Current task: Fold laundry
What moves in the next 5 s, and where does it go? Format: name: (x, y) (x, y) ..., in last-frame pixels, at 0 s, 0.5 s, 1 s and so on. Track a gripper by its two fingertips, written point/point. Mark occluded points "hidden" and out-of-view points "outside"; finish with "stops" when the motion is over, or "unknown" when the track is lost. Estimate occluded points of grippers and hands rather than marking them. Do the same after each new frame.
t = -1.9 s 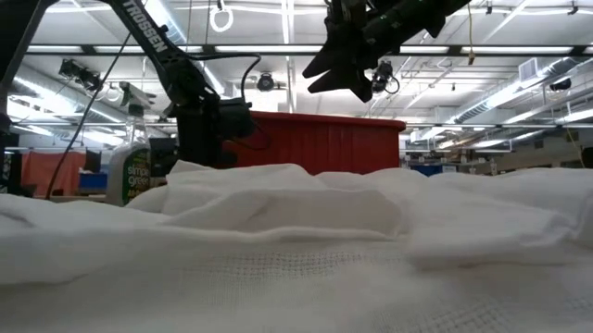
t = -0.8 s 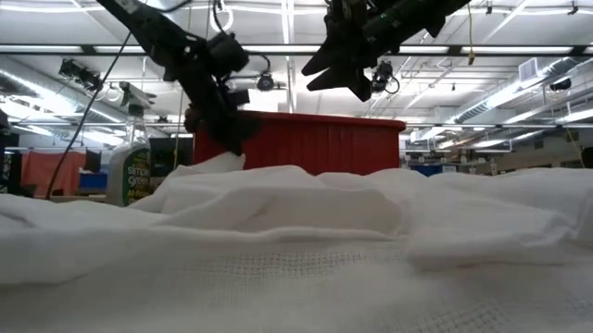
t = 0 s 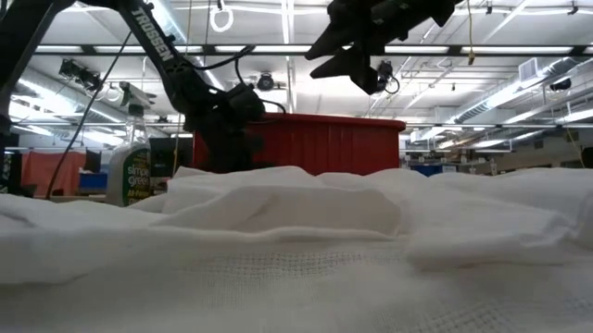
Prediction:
robot's left gripper: (252, 199)/(255, 199) (245, 149)/(262, 148) (210, 181)/(226, 173) (206, 182)/(221, 170) (195, 186)/(211, 176) (185, 193)/(210, 183) (190, 215)/(216, 204) (204, 216)/(225, 205) (209, 215)/(226, 205) stops
robot's right gripper: (306, 55)/(310, 73) (323, 68)/(328, 85) (364, 115)/(371, 126) (359, 164)/(371, 176) (355, 185)/(374, 202) (344, 177)/(360, 190) (342, 184)/(358, 196) (340, 194)/(355, 207) (335, 204)/(350, 215) (335, 188)/(349, 196) (333, 204)/(347, 213)

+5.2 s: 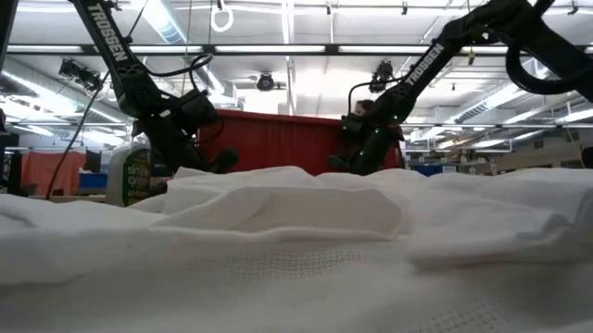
white button-up shirt: (306, 252) (306, 251) (305, 249) (304, 243) (302, 237) (300, 232) stops
robot's left gripper: (211, 215)/(228, 205) (226, 205)/(228, 203) (239, 159)/(240, 159) (234, 122)/(234, 121) (250, 111)/(250, 111) (248, 115)/(248, 115) (240, 104)/(240, 104) (219, 103)/(219, 103) (180, 138)/(180, 138) (148, 202)/(147, 198) (129, 198)/(116, 165)
robot's right gripper: (330, 208)/(342, 215) (330, 196)/(331, 196) (335, 158)/(335, 158) (327, 119)/(327, 119) (342, 114)/(342, 115) (360, 109)/(360, 110) (375, 99)/(375, 100) (400, 113)/(400, 113) (428, 141)/(427, 141) (452, 199)/(447, 201) (485, 199)/(471, 204)

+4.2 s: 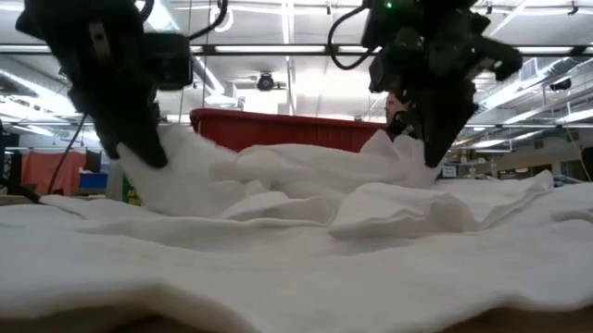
robot's left gripper: (161, 168)/(161, 168) (149, 207)/(147, 197) (131, 176)/(118, 138) (151, 118)/(121, 64) (222, 163)/(237, 139) (238, 182)/(249, 162) (226, 167)/(225, 136) (210, 108)/(187, 38) (179, 86)/(151, 17) (108, 105)/(62, 57) (33, 106)/outside
robot's right gripper: (430, 165)/(429, 166) (460, 203)/(449, 207) (473, 179)/(460, 185) (404, 115)/(397, 121) (362, 124)/(358, 131) (346, 192)/(345, 194) (347, 200)/(350, 201) (348, 199)/(351, 202) (342, 132)/(342, 140) (414, 93)/(408, 113) (477, 122)/(479, 146)

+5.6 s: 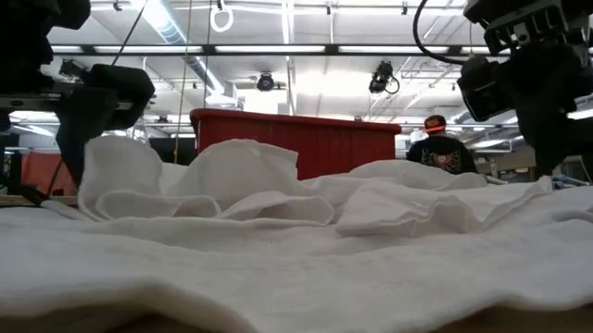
white button-up shirt: (299, 236) (299, 236) (299, 236) (300, 236) (299, 235) (299, 236) (293, 195) (307, 116) (294, 116) (293, 116) (285, 134)
robot's left gripper: (87, 202)/outside (31, 163)/outside (58, 225)/outside (121, 214)/(39, 247) (81, 177)/outside (29, 215)/outside outside outside outside (152, 5)/(152, 5) (155, 90)/(155, 90)
robot's right gripper: (531, 130)/(548, 167) (540, 130)/(570, 179) (534, 132)/(564, 183) outside outside outside outside outside (460, 21)/(460, 22) (428, 60)/(428, 60) (418, 126)/(418, 126)

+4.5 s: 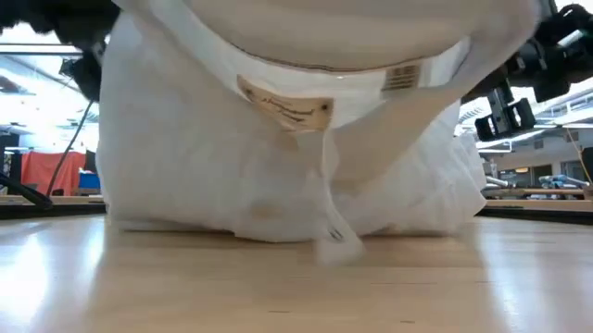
white button-up shirt: (293, 116) (285, 134) (277, 153) (275, 164) (276, 174) (280, 183) (284, 188) stops
robot's left gripper: (152, 5)/(152, 5) (155, 90)/(155, 90) (153, 132)/(153, 132) (147, 154)/(147, 154) (156, 159)/(156, 159) (161, 157)/(164, 149) (159, 155)/(165, 137) (194, 90)/(200, 79) (191, 138)/(194, 135) (217, 133)/(220, 127) (232, 173)/(242, 162)
robot's right gripper: (428, 60)/(428, 60) (418, 126)/(418, 126) (412, 152)/(412, 152) (416, 169)/(417, 171) (415, 171)/(417, 174) (412, 167)/(424, 186) (406, 154)/(418, 178) (396, 140)/(415, 160) (374, 99)/(384, 119) (365, 125)/(371, 142) (358, 114)/(363, 132)

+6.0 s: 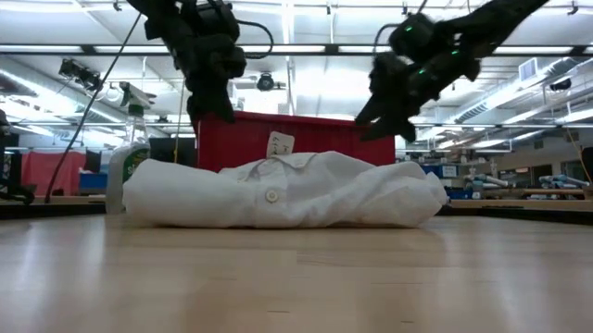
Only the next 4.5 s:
robot's left gripper: (232, 122)/(232, 122) (231, 126)/(232, 125) (226, 128)/(226, 127) (225, 125)/(225, 124) (224, 119)/(224, 118) (224, 115)/(225, 114) (229, 113)/(230, 112) (234, 124)/(236, 121) (225, 192)/(235, 187) (226, 195)/(226, 195)
robot's right gripper: (353, 125)/(358, 140) (311, 166)/(314, 174) (318, 202)/(320, 206) (319, 193)/(319, 193) (348, 162)/(348, 162) (356, 150)/(357, 150) (307, 174)/(307, 175) (310, 166)/(313, 171) (317, 131)/(323, 143) (317, 128)/(323, 138)

